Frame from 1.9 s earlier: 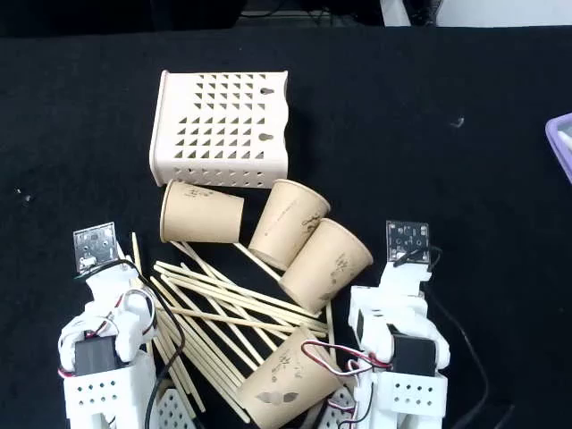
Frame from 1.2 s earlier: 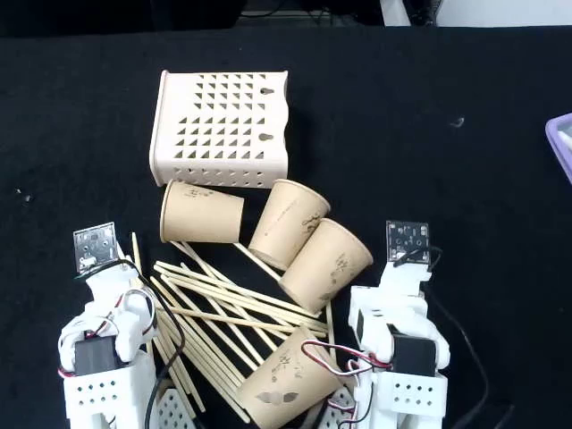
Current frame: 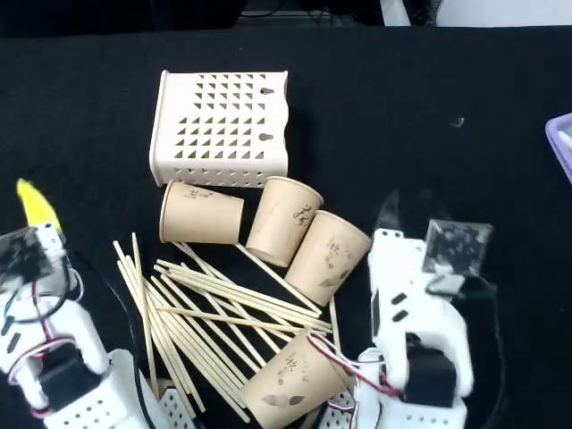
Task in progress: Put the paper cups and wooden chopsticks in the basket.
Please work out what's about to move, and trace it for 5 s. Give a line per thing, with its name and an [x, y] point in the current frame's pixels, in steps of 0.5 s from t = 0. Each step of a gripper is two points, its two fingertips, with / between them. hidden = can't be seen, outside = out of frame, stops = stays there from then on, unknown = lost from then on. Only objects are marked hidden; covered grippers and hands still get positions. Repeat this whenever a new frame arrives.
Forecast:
beige plastic basket: [221, 130] [221, 130] [221, 130] [221, 130] [221, 128] [184, 104] [153, 99] [125, 100] [138, 103] [178, 108] [214, 113]
brown paper cup: [328, 256] [328, 256] [328, 256] [328, 256] [328, 256] [339, 262] [377, 288] [421, 318] [440, 332] [444, 335] [448, 337]
left gripper: [20, 181]/[29, 193] [29, 166]/[39, 180] [87, 151]/[91, 164] [154, 135]/[153, 155] [169, 131]/[167, 145] [128, 136]/[127, 147] [103, 110]/[105, 120] [84, 75]/[92, 85] [105, 70]/[113, 80] [153, 85]/[156, 95] [195, 103]/[192, 114]
right gripper: [394, 192]/[427, 192] [461, 210]/[477, 210] [431, 183]/[456, 183] [368, 196]/[400, 196] [346, 220]/[374, 219] [342, 226]/[369, 223] [340, 227]/[366, 223] [338, 227]/[362, 223] stops

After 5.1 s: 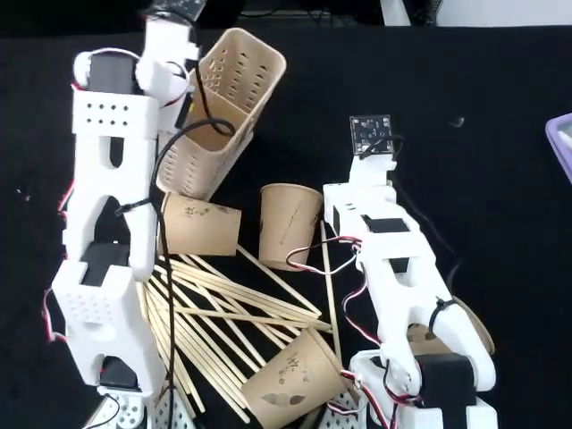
beige plastic basket: [219, 114] [198, 112] [198, 112] [198, 98] [188, 94] [191, 120] [207, 131] [213, 134] [206, 133] [208, 133] [214, 140]
left gripper: [198, 109]/[193, 120] [177, 102]/[177, 116] [172, 102]/[173, 127] [163, 97]/[159, 114] [157, 93]/[159, 109] [150, 108]/[148, 122] [160, 116]/[155, 131] [168, 116]/[162, 132] [167, 114]/[162, 132] [162, 122]/[164, 134] [149, 151]/[168, 147]

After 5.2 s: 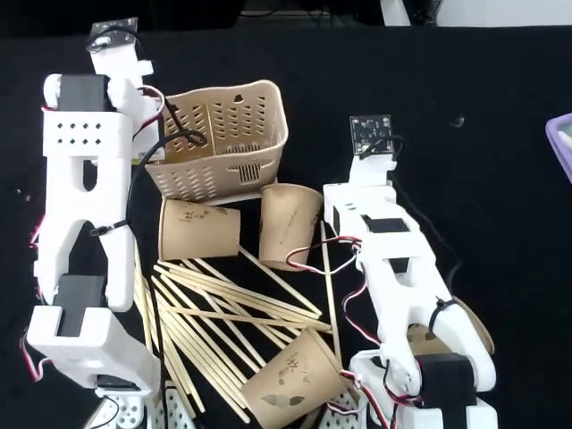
brown paper cup: [448, 337] [448, 338] [448, 340] [442, 346] [445, 348] [445, 347] [445, 346] [471, 289] [496, 232] [362, 97] [275, 75]
left gripper: [143, 163]/[170, 152] [111, 161]/[128, 161] [79, 159]/[86, 170] [117, 223]/[128, 228] [143, 241]/[150, 250] stops
right gripper: [338, 229]/[361, 225] [358, 202]/[382, 200] [379, 175]/[402, 175] [434, 269]/[459, 277] [453, 319]/[477, 332] [452, 327]/[471, 338] [454, 327]/[463, 332] [464, 285]/[473, 288] [474, 243]/[483, 243] [321, 106]/[321, 107] [240, 76]/[232, 83]

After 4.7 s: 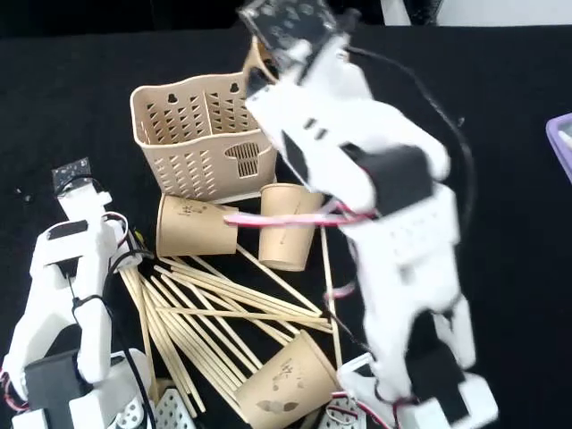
brown paper cup: [290, 226] [290, 226] [290, 226] [290, 226] [290, 226] [290, 226] [275, 223] [298, 226] [306, 228] [307, 228] [304, 241]
brown paper cup: [293, 73] [264, 76] [247, 102] [240, 112] stops
right gripper: [256, 72]/[248, 79] [229, 79]/[221, 86] [243, 130]/[255, 122] [279, 194]/[299, 182] [309, 217]/[331, 207] [315, 218]/[339, 212] [300, 234]/[324, 226] [315, 261]/[339, 249] [324, 235]/[347, 224] [324, 202]/[349, 194] [310, 206]/[337, 198]

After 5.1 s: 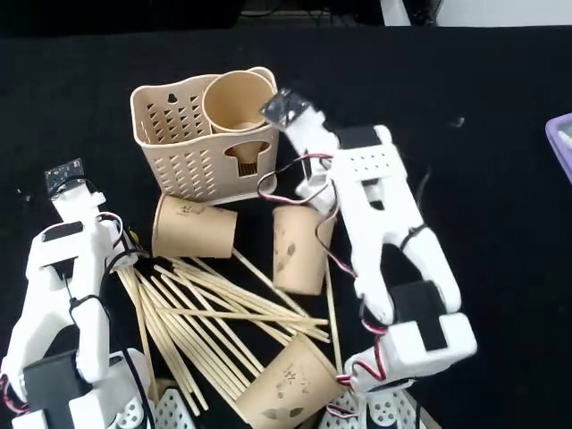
brown paper cup: [303, 248] [302, 281] [296, 293] [292, 269] [289, 245] [285, 225] [278, 223] [268, 245] [267, 269] [269, 275] [288, 267]
right gripper: [306, 214]/[333, 206] [316, 259]/[340, 243] [293, 304]/[318, 273] [300, 279]/[325, 254] [307, 254]/[331, 234] [312, 230]/[335, 215] [307, 210]/[332, 201] [298, 231]/[322, 216] [295, 274]/[318, 235] [291, 294]/[316, 230] [308, 255]/[316, 247]

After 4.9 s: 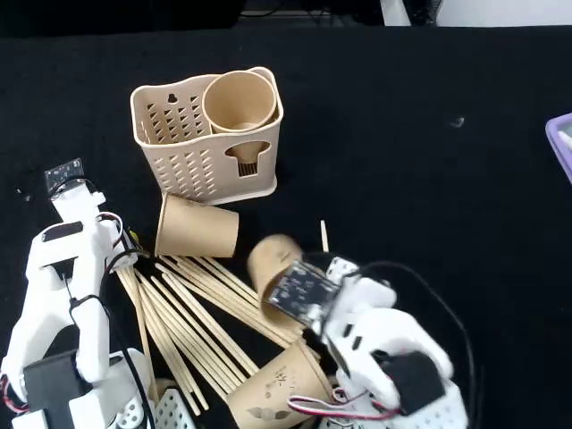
brown paper cup: [196, 228] [196, 228] [196, 228] [196, 228] [196, 228] [198, 228] [205, 230] [211, 231] [227, 226] [243, 220] [259, 214]
brown paper cup: [284, 279] [304, 217] [258, 87] [246, 75] [242, 93] [241, 103] stops
left gripper: [139, 240]/[145, 252] [139, 240]/[145, 252] [139, 240]/[145, 252] [136, 238]/[142, 251] [133, 237]/[139, 251] [140, 235]/[145, 249] [163, 233]/[165, 247] [186, 231]/[186, 245] [211, 227]/[207, 243] [236, 223]/[229, 240] [261, 219]/[250, 238]
right gripper: [302, 270]/[309, 261] [333, 197]/[343, 191] [292, 64]/[304, 62] [294, 61]/[314, 56] [306, 91]/[336, 81] [316, 134]/[351, 123] [323, 198]/[358, 190] [331, 261]/[365, 257] [335, 252]/[367, 249] [340, 243]/[369, 241] [344, 234]/[372, 232]

